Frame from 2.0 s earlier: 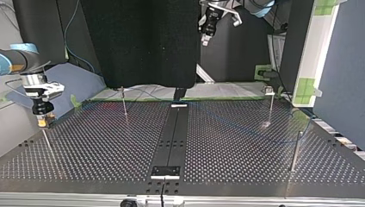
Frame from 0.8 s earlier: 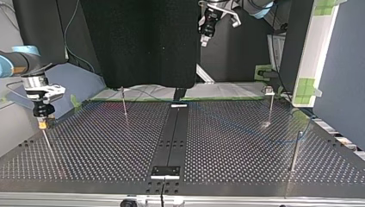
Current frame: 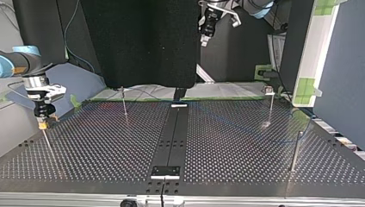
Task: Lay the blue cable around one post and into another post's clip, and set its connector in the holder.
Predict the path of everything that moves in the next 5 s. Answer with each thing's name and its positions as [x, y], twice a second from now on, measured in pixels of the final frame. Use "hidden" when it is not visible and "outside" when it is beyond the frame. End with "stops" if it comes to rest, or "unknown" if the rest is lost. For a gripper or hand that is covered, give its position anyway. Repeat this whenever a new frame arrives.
robot's left gripper: [203, 43] [203, 43] [203, 43] [203, 43] [203, 43] [203, 43] [202, 43] [202, 57] [203, 60] stops
robot's right gripper: [48, 122] [47, 123] [46, 123] [42, 122] [34, 118] [28, 112] [38, 110] [63, 102] [83, 102] [107, 98] [127, 90]

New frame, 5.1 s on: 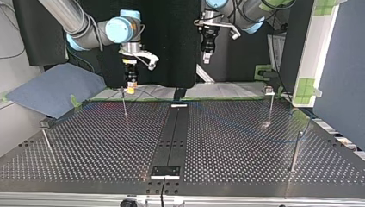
robot's left gripper: [206, 60] [206, 60] [210, 61] [217, 61] stops
robot's right gripper: [131, 88] [150, 77] [166, 64] [163, 61] stops

